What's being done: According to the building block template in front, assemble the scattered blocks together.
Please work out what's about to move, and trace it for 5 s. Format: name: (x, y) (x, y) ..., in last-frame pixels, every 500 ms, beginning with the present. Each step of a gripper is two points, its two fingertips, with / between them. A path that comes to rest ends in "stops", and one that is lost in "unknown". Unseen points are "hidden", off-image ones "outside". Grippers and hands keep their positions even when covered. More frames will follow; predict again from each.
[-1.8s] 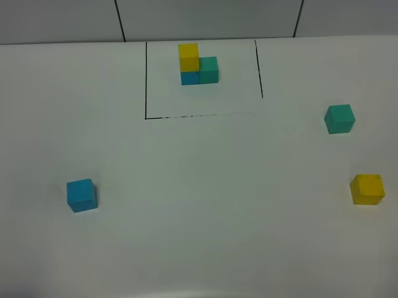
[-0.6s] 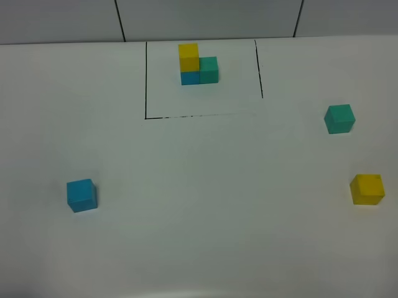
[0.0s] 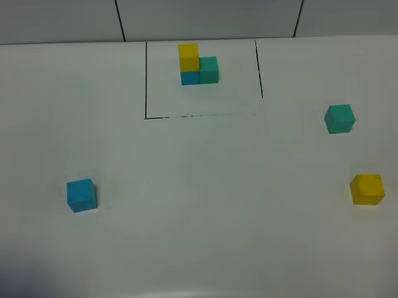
blue cube: (82, 196) (82, 196) (82, 196) (82, 196) (82, 196) (81, 195) (92, 169) (108, 134) (144, 136) (181, 139) (212, 142)
left gripper: outside (37, 201)/(38, 189) (57, 195)/(75, 185) (28, 202)/(89, 194) (46, 203)/(103, 196) (59, 202)/(97, 197) (79, 171)/(104, 174) (102, 131)/(118, 140) (140, 132)/(151, 146) (178, 135)/(184, 154) (211, 138)/(213, 161)

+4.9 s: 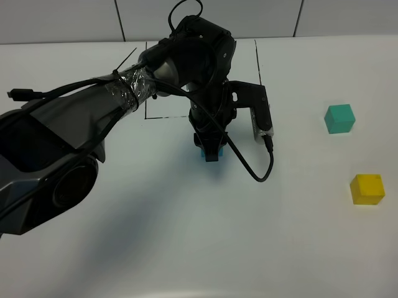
left gripper: (211, 138)/(212, 160) (215, 140)/(215, 163) (215, 143)/(215, 166) (215, 139)/(215, 167) (217, 129)/(220, 164) (220, 120)/(228, 154) (193, 100)/(204, 126) (163, 77)/(175, 94) (109, 56)/(127, 67) (47, 58)/(61, 60) (17, 97)/(22, 86)

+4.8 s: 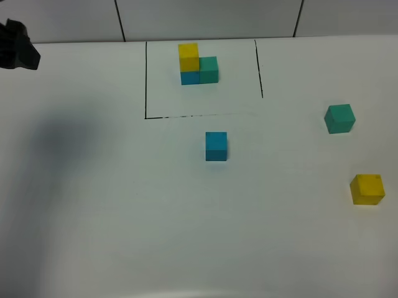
left gripper: (32, 69)/(39, 61) (1, 124)/(6, 112) outside outside outside outside outside outside outside outside outside

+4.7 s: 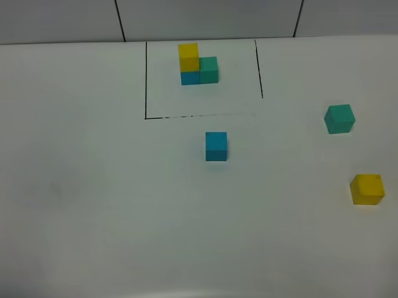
green cube: (340, 119) (340, 119) (340, 119) (340, 119) (340, 119) (340, 119) (340, 119) (340, 119) (313, 129) (265, 143) (255, 142)
right gripper: outside outside outside outside outside (351, 132)/(375, 131) (324, 124)/(372, 115) (327, 128)/(363, 122) (310, 145)/(323, 132) (273, 168)/(270, 142) (263, 166)/(261, 140)

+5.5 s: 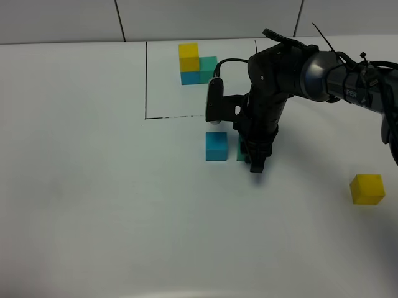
green cube: (248, 147) (243, 147) (238, 148) stops
yellow cube: (368, 189) (368, 189) (368, 189) (368, 189) (368, 189) (368, 189) (368, 189) (368, 189) (370, 189) (356, 179) (278, 139)
right gripper: (256, 171)/(254, 145) (254, 172)/(250, 146) (251, 173)/(245, 146) (249, 175)/(245, 145) (247, 176)/(247, 142) (259, 168)/(264, 141) (315, 170)/(328, 153) (342, 180)/(378, 169) (356, 186)/(394, 178) (346, 183)/(371, 174) (272, 162)/(278, 136)

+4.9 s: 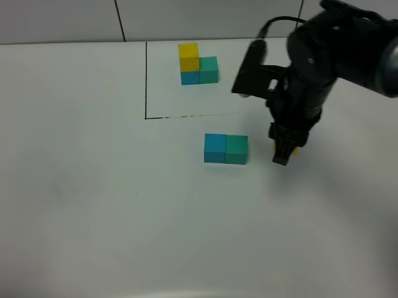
yellow cube: (287, 140) (234, 133) (218, 134) (215, 135) stops
right gripper: (280, 164)/(287, 137) (230, 153)/(232, 129) (219, 153)/(219, 129) (216, 153)/(216, 129) (214, 154)/(215, 130) (213, 154)/(215, 130) (225, 144)/(228, 122) (237, 134)/(240, 113) (276, 141)/(282, 124) (319, 145)/(332, 141) (338, 111)/(354, 115)

